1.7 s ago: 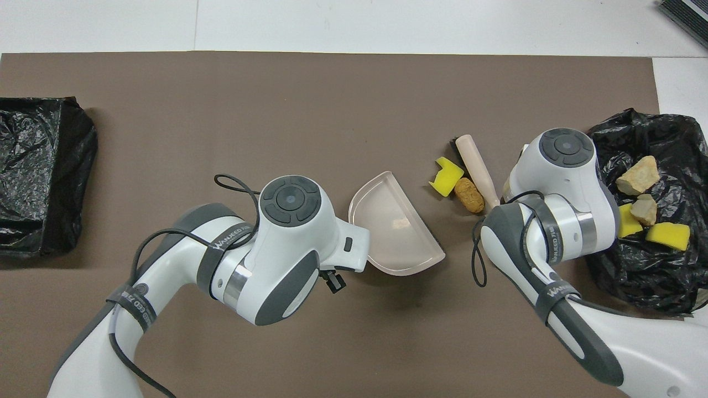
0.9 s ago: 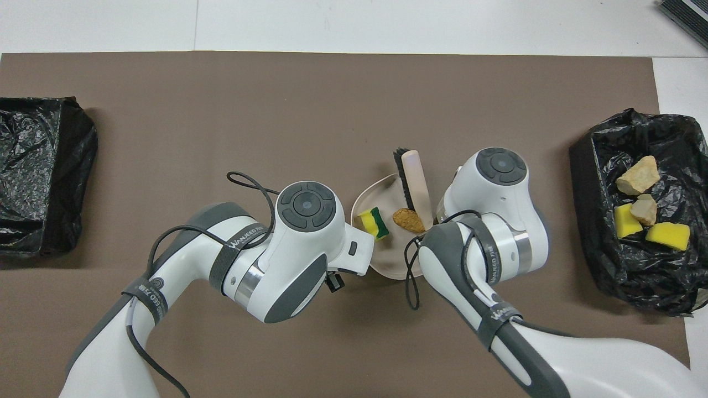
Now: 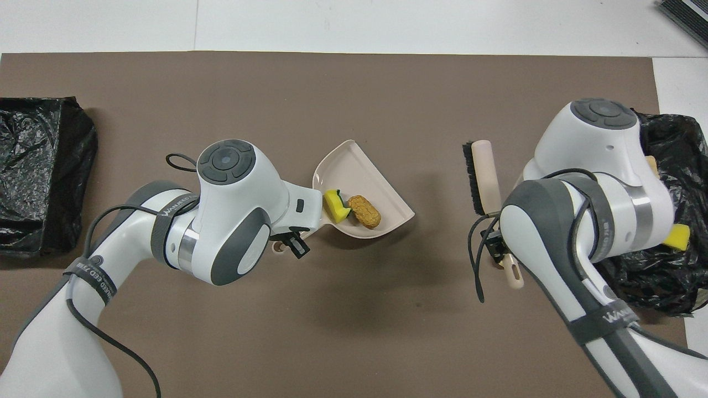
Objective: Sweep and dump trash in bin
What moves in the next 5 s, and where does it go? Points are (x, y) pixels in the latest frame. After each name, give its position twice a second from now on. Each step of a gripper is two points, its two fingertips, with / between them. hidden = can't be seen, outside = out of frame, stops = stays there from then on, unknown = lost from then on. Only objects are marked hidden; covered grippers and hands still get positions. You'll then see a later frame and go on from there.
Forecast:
beige dustpan: (352, 198) (357, 204) (359, 207) (361, 213) (371, 225) (378, 237) (366, 246) (349, 235) (294, 201) (230, 166) (177, 151)
beige hand brush with black bristles: (492, 212) (534, 247) (552, 283) (514, 279) (469, 277) (444, 276) (419, 259) (435, 242) (501, 224) (491, 228) (423, 256)
yellow and green sponge piece: (336, 205) (342, 209) (344, 212) (347, 217) (357, 227) (368, 238) (354, 239) (334, 227) (277, 195) (215, 165) (162, 152)
brown oval nugget: (364, 211) (368, 218) (368, 223) (370, 230) (379, 243) (388, 257) (369, 263) (350, 255) (297, 225) (238, 193) (187, 178)
striped croissant piece: hidden (513, 252) (513, 252) (486, 254) (443, 252) (420, 247) (385, 242) (365, 229) (313, 195) (254, 163) (201, 149)
robot's left gripper: (297, 245)/(289, 234) (299, 246)/(291, 234) (297, 246)/(290, 233) (296, 246)/(291, 233) (304, 253)/(299, 239) (314, 262)/(313, 247) (298, 249)/(300, 235) (279, 238)/(281, 223) (214, 210)/(216, 194) (132, 178)/(132, 161) (32, 174)/(30, 159)
robot's right gripper: (513, 257)/(500, 259) (562, 308)/(549, 309) (567, 330)/(555, 330) (522, 319)/(510, 318) (467, 316)/(456, 314) (429, 312)/(417, 310) (406, 302)/(394, 299) (426, 287)/(414, 285) (510, 272)/(496, 270) (491, 273)/(477, 272) (395, 319)/(382, 319)

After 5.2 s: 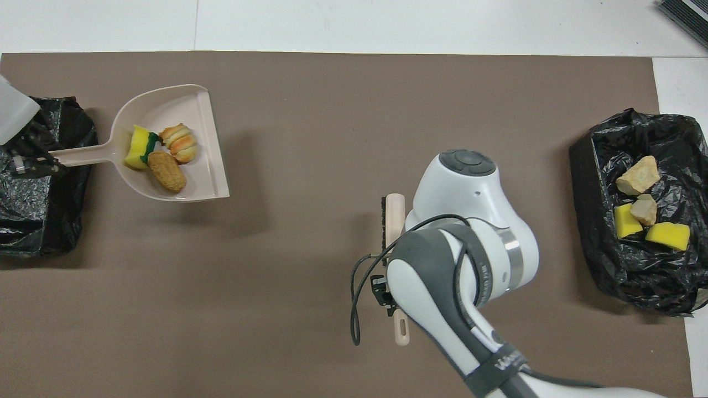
beige dustpan: (155, 145) (30, 164) (5, 186) (1, 190) (0, 187) hidden hidden hidden (9, 175) (88, 168) (212, 160)
beige hand brush with black bristles: (396, 268) hidden (375, 336) stops
yellow and green sponge piece: (140, 147) (8, 169) hidden hidden hidden hidden (0, 205) (0, 205) hidden (0, 205) hidden
brown oval nugget: (166, 171) (33, 192) (10, 213) hidden (0, 224) (5, 230) (10, 234) stops
striped croissant piece: (179, 143) (46, 161) (20, 183) (4, 187) (0, 188) (23, 191) (35, 188) (35, 188) hidden (35, 188) hidden
robot's left gripper: outside outside outside outside outside outside outside outside outside (12, 196)/(6, 179) (156, 212)/(143, 202)
robot's right gripper: (376, 342)/(363, 343) (385, 390)/(372, 392) (383, 388)/(371, 388) (383, 387)/(371, 388) (384, 387)/(371, 388) (384, 387)/(371, 388) (384, 387)/(371, 388) (387, 383)/(363, 384) (417, 323)/(371, 319) (512, 246)/(463, 244) (612, 209)/(559, 202)

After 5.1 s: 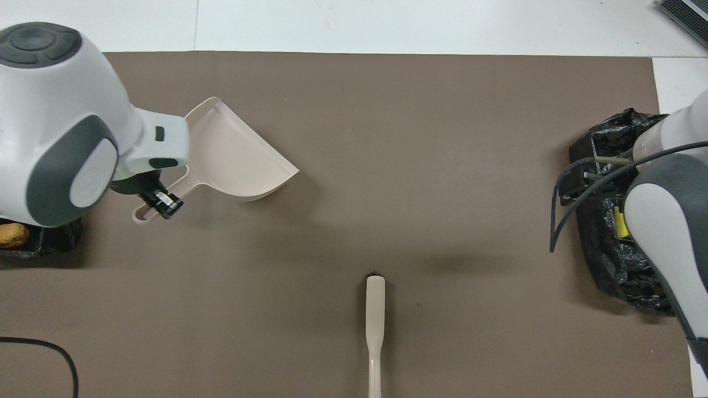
beige dustpan: (227, 159) (276, 155) (318, 163) (353, 174) (360, 182) stops
robot's left gripper: (172, 212)/(158, 202) (279, 218)/(264, 213) (351, 228)/(336, 228) (368, 238)/(343, 240) (298, 200)/(250, 202) (166, 193)/(117, 186) (110, 208)/(55, 198) (100, 215)/(42, 205) (102, 218)/(42, 206) (91, 217)/(31, 206) (91, 217)/(31, 206)
robot's right gripper: (619, 205)/(564, 199) (639, 202)/(583, 193) (637, 202)/(582, 193) (637, 202)/(581, 194) (637, 203)/(581, 194) (635, 197)/(580, 189) stops

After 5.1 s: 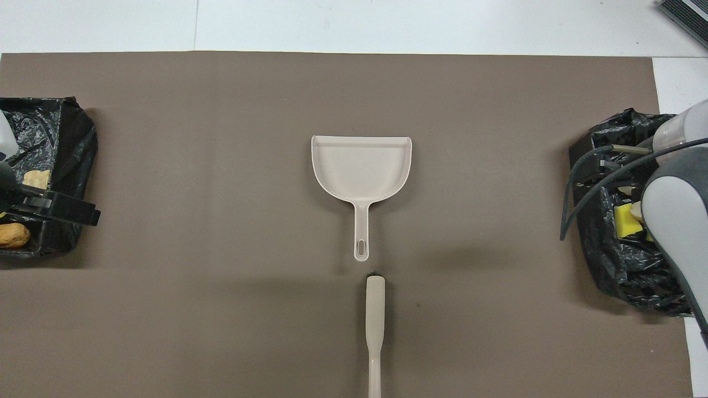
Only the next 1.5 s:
robot's right gripper: (633, 194)/(578, 186) (664, 187)/(605, 182) (687, 184)/(628, 174) (688, 169)/(627, 161)

